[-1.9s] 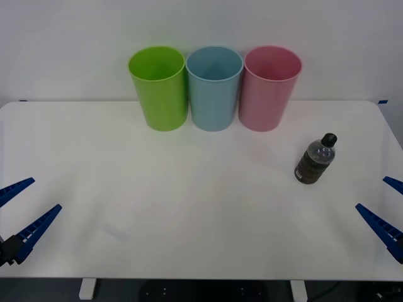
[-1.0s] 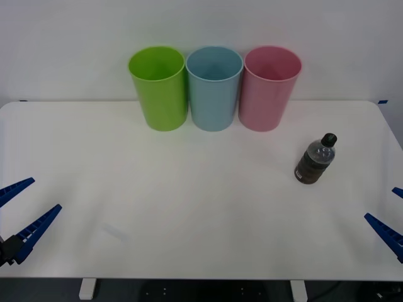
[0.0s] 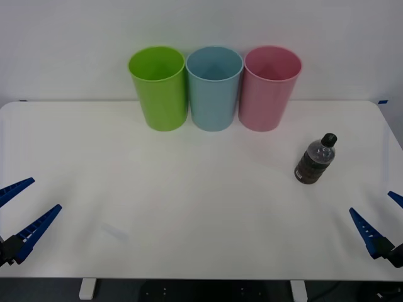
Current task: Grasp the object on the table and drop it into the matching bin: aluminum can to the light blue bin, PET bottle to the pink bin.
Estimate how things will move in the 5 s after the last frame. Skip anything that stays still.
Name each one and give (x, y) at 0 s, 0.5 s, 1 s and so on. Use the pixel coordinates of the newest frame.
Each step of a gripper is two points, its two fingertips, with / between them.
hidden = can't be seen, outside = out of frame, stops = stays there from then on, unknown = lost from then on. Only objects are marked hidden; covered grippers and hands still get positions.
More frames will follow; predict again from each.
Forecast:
plastic bottle with dark label: (315, 160) (315, 160) (315, 160) (315, 160) (315, 160) (315, 160) (315, 160) (314, 161) (318, 158) (327, 155) (333, 143)
robot's right gripper: (354, 210)/(389, 195) (340, 201)/(376, 191) (323, 190)/(358, 182) (309, 182)/(342, 174) (300, 173)/(332, 165) (293, 165)/(325, 157) (290, 162)/(321, 154) (300, 159)/(312, 156) (305, 153)/(313, 151) (312, 152)/(319, 149) (315, 140)/(323, 138)

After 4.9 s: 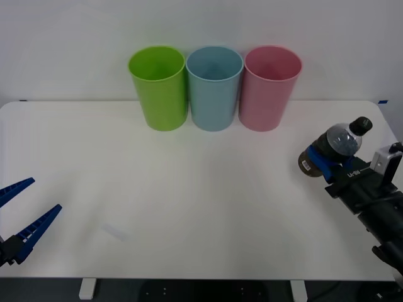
plastic bottle with dark label: (332, 148) (338, 115) (343, 70) (332, 45) (316, 29) (304, 22) (295, 18) (283, 33) (267, 72) (259, 92) (259, 92)
robot's right gripper: (315, 143)/(322, 141) (318, 114)/(325, 112) (320, 69)/(327, 68) (312, 43)/(319, 42) (298, 28)/(305, 27) (283, 20)/(290, 20) (276, 16)/(284, 16) (273, 16)/(288, 15) (266, 16)/(299, 13) (267, 17)/(299, 15) (271, 24)/(302, 21)

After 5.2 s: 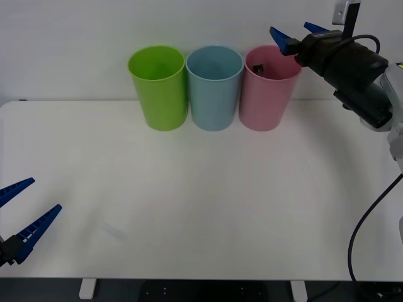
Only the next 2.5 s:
robot's right gripper: (273, 28)/(304, 25) (280, 48)/(311, 41) (297, 71)/(327, 61) (311, 106)/(340, 89) (320, 157)/(345, 131) (332, 200)/(356, 171)

